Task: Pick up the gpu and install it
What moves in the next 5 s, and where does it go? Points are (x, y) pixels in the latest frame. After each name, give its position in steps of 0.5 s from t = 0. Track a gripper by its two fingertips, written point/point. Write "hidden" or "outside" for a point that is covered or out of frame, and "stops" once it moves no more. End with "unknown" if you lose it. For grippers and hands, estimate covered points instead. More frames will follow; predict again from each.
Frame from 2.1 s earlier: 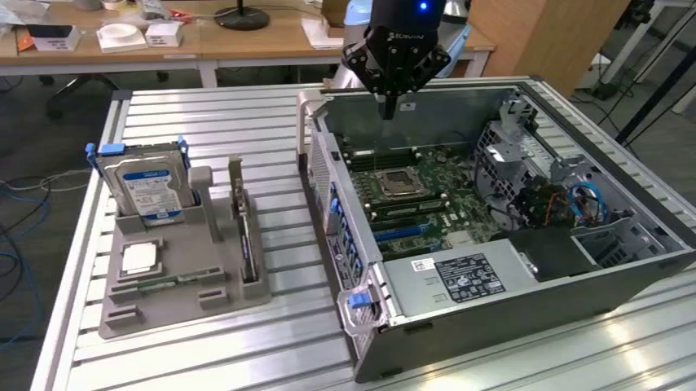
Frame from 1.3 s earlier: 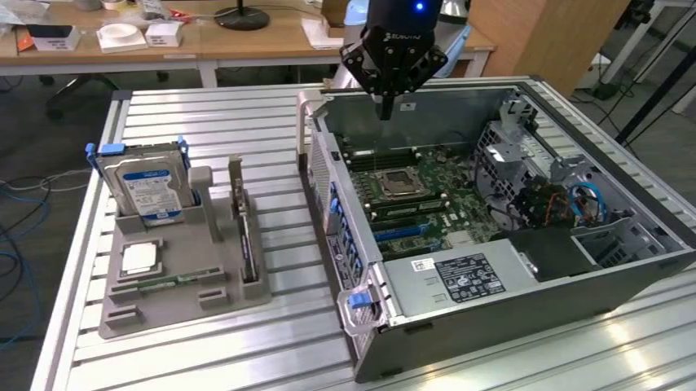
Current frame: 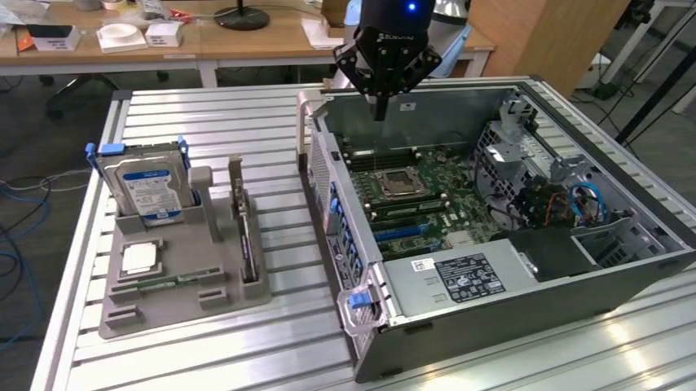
gripper: (376, 117)/(376, 117) (373, 116)/(372, 116) (372, 116)/(371, 116) (368, 116)/(368, 116) (364, 117)/(364, 117) (363, 117)/(363, 117) (360, 117)/(360, 117) (356, 118)/(356, 118) (352, 118)/(352, 118) (348, 118)/(348, 118) (343, 119)/(343, 119)

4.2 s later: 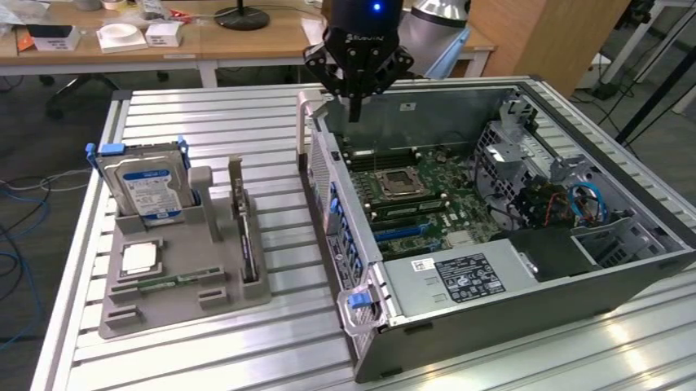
gripper: (351, 118)/(350, 118) (347, 119)/(346, 119) (342, 119)/(341, 119) (338, 120)/(338, 120) (334, 120)/(334, 120) (332, 120)/(331, 120) (329, 121)/(329, 121) (327, 121)/(326, 121) (325, 121)/(324, 121) (321, 121)/(321, 121) (317, 122)/(317, 122)

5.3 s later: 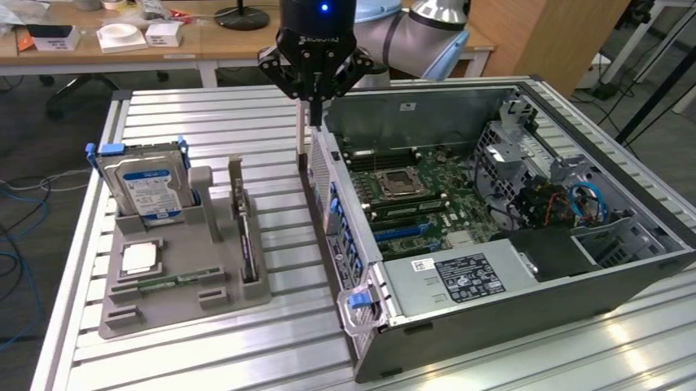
gripper: (314, 122)/(314, 122) (310, 122)/(310, 123) (306, 123)/(305, 123) (302, 123)/(302, 123) (301, 123)/(301, 123) (301, 123)/(301, 123) (301, 123)/(301, 123) (299, 123)/(298, 123) (293, 124)/(293, 124) (288, 125)/(288, 125) (283, 125)/(282, 125)

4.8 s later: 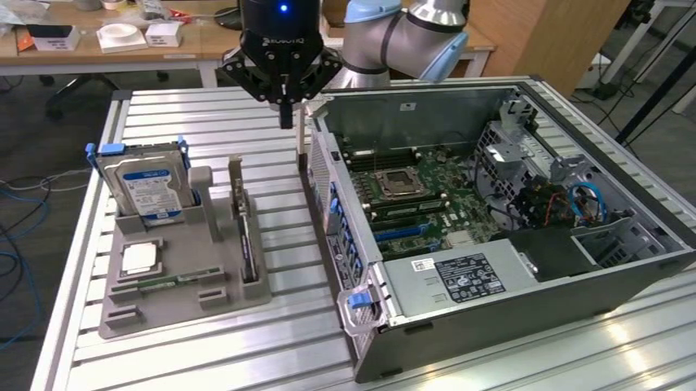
gripper: (285, 125)/(285, 125) (279, 126)/(278, 126) (271, 127)/(271, 127) (262, 128)/(262, 128) (253, 129)/(252, 129) (243, 130)/(242, 130) (234, 131)/(234, 131) (232, 131)/(232, 131) (232, 131)/(232, 131) (233, 131)/(232, 131) (239, 131)/(226, 132)

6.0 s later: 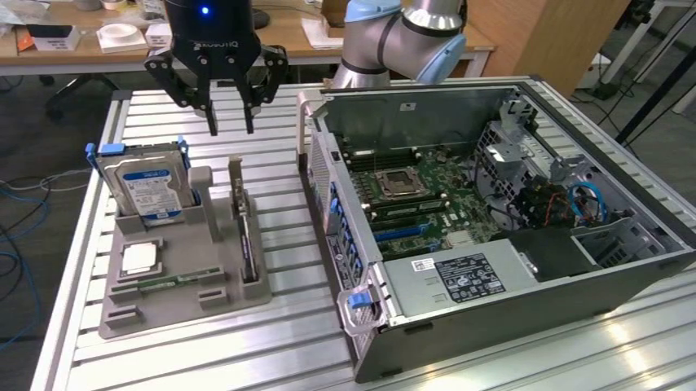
gripper: (248, 130)/(216, 131) (251, 129)/(212, 131) (251, 131)/(213, 133) (252, 134)/(213, 136) (252, 137)/(213, 139) (253, 140)/(213, 142) (253, 142)/(213, 145) (254, 145)/(214, 147) (254, 148)/(214, 150) (254, 150)/(214, 152) (255, 155)/(216, 158)

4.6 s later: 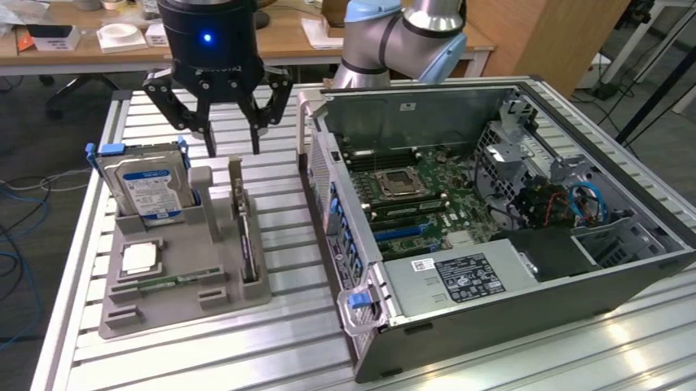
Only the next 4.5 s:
gripper: (254, 151)/(215, 153) (255, 156)/(216, 159) (256, 161)/(217, 163) (256, 163)/(218, 166) (256, 166)/(218, 169) (257, 169)/(219, 171) (257, 170)/(219, 173) (257, 172)/(219, 175) stops

